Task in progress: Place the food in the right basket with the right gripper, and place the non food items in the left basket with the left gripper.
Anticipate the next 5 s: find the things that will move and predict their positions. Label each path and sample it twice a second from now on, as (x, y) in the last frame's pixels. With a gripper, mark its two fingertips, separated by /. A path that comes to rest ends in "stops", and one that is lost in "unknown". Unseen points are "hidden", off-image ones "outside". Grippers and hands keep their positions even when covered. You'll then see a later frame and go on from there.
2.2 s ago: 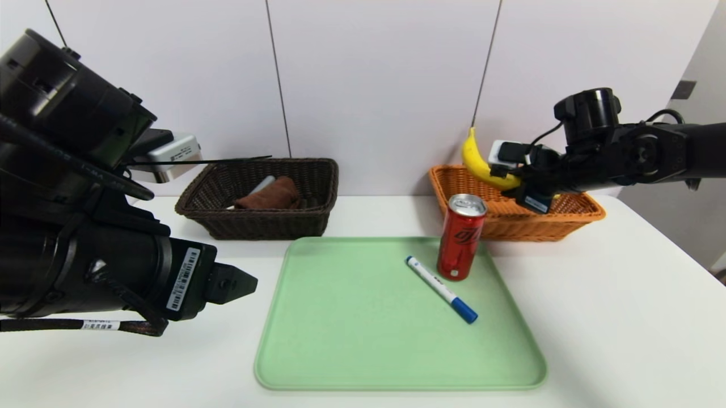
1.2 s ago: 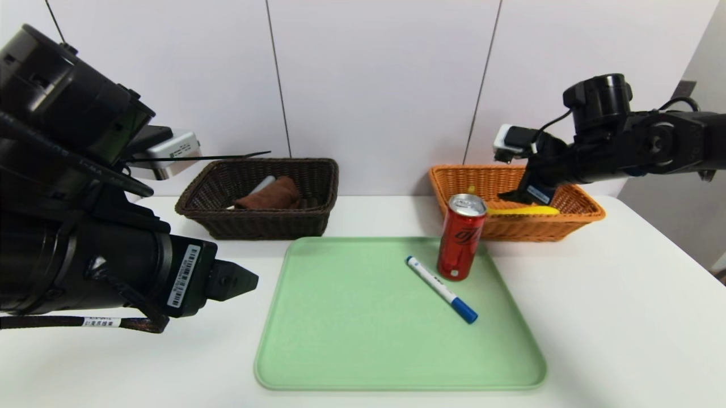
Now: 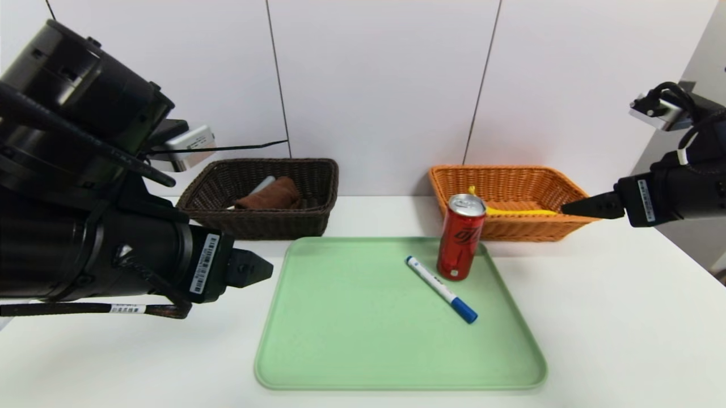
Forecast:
robot's left gripper: (192, 252)/(268, 266) (260, 245)/(333, 260) (298, 255)/(370, 270) (357, 261)/(430, 266) (381, 278)/(448, 286) (401, 270)/(465, 283) (405, 277)/(466, 290) (406, 280)/(465, 294) (405, 280)/(463, 294) (404, 283)/(461, 297) (418, 288)/(445, 295)
robot's right gripper: (569, 212)/(622, 197) (579, 230)/(634, 213) (570, 246)/(622, 223) (572, 259)/(624, 237) (573, 269)/(626, 247) (575, 279)/(627, 256) (579, 291)/(632, 266) (582, 297)/(634, 272) stops

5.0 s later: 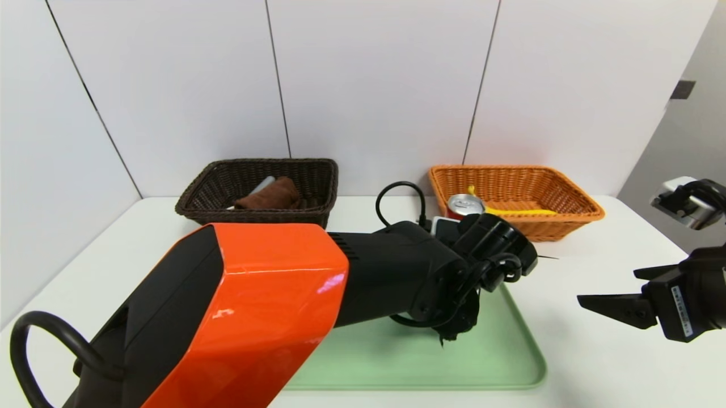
white marker with blue cap: hidden (416, 286) (402, 260) (353, 213) (308, 178) (289, 167) (286, 174) (288, 187) (291, 202) (294, 213) (294, 213)
robot's left gripper: (418, 288)/(445, 295) (419, 287)/(424, 288) (400, 264)/(405, 265) (348, 210)/(354, 211) (305, 175)/(310, 176) (287, 161)/(290, 164) (287, 176)/(290, 179) (284, 178)/(297, 190) (274, 162)/(306, 178) (252, 172)/(305, 179) (182, 219)/(249, 229)
robot's right gripper: (584, 301)/(637, 276) (586, 301)/(640, 275) (589, 299)/(643, 274) (592, 295)/(646, 270) (594, 296)/(649, 271) (595, 297)/(650, 272) (596, 299)/(651, 273) (599, 301)/(654, 276) (599, 295)/(654, 270) (585, 281)/(636, 250) (548, 284)/(584, 244)

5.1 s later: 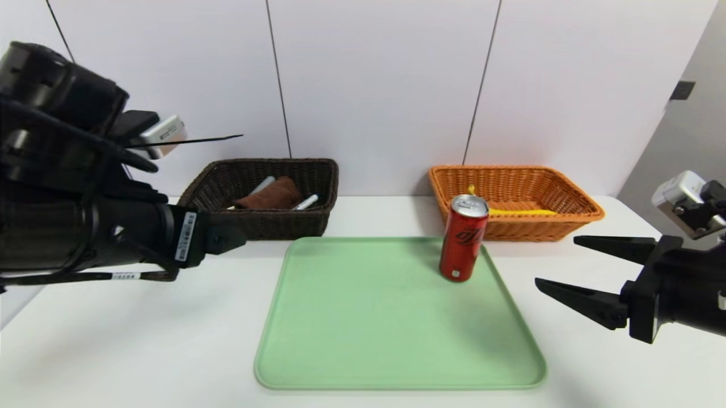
red soda can: (463, 238) (463, 238) (463, 238) (463, 238) (463, 238) (463, 238) (462, 238) (458, 229) (456, 200) (479, 135) (514, 122)
robot's left gripper: (173, 226)/(241, 236) (138, 243)/(211, 255) (136, 244)/(210, 257) (140, 244)/(213, 257) (144, 244)/(216, 257) (144, 245)/(217, 258) (144, 245)/(217, 258) (144, 245)/(217, 258) (142, 241)/(216, 253) stops
robot's right gripper: (542, 284)/(578, 244) (499, 258)/(537, 220) (472, 244)/(509, 210) (449, 241)/(484, 209) (445, 243)/(479, 212) (443, 241)/(478, 210) (450, 234)/(469, 216) (447, 225)/(465, 210) (446, 193)/(465, 180) (462, 121)/(483, 113) (514, 93)/(539, 87)

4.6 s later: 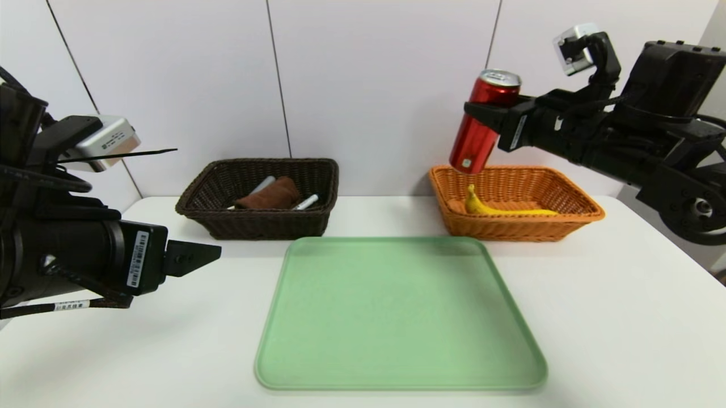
red soda can: (484, 121) (521, 122) (541, 129) (537, 146) (532, 162) (527, 173) (527, 176) (528, 179) stops
robot's left gripper: (142, 237)/(216, 249) (144, 236)/(217, 248) (146, 236)/(219, 248) (150, 238)/(222, 249) (150, 238)/(223, 250) (150, 239)/(223, 251) (150, 238)/(223, 250) (149, 238)/(221, 249) (140, 234)/(214, 245) (89, 219)/(172, 225) outside/(77, 262)
robot's right gripper: (474, 107)/(496, 99) (522, 95)/(547, 90) (538, 118)/(563, 114) (531, 138)/(554, 134) (524, 148)/(546, 145) (519, 159)/(541, 155) (515, 162)/(542, 157) (511, 162)/(548, 156) (529, 144)/(574, 137) (588, 117)/(647, 113) (704, 129)/outside

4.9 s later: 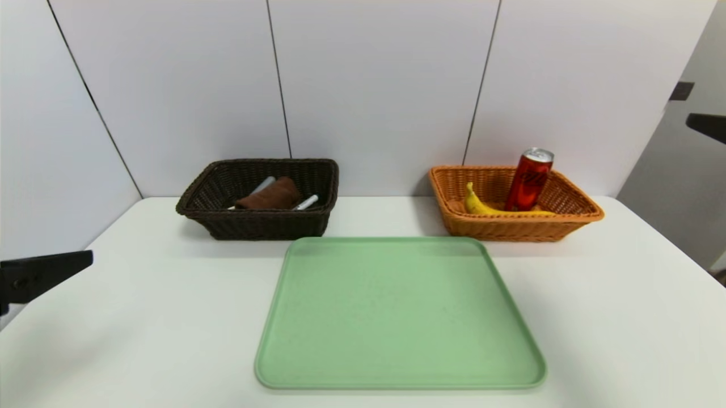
robot's left gripper: outside/(91, 251) outside outside outside outside outside outside outside stops
robot's right gripper: (688, 123)/outside outside outside outside outside outside outside outside outside outside outside

